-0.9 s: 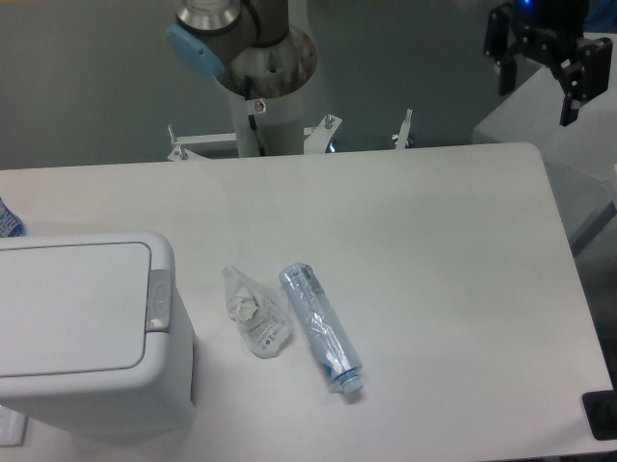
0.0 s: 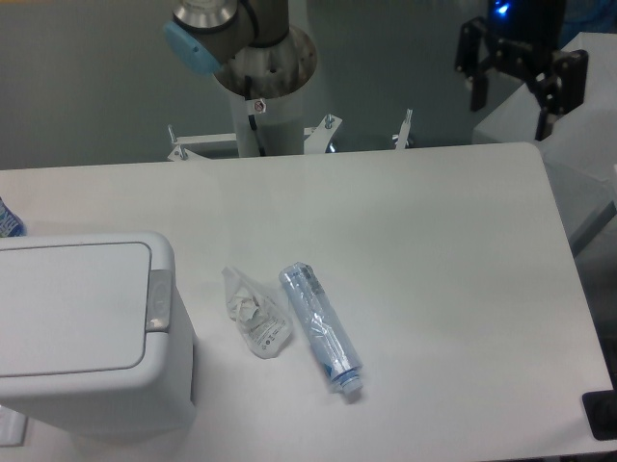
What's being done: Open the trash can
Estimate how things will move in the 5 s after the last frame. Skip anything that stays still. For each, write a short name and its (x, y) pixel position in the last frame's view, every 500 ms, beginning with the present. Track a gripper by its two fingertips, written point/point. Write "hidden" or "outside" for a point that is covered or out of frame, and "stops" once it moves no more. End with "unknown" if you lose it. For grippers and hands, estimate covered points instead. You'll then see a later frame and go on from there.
gripper: (549, 134)/(486, 108) (471, 166)/(394, 149) (361, 202)/(284, 188) (290, 266)/(212, 259) (247, 290)/(171, 285) (241, 299)/(166, 295) (242, 302)/(169, 299) (243, 302)/(170, 299) (243, 302)/(170, 299) (244, 307)/(171, 304) (273, 301)/(190, 295)

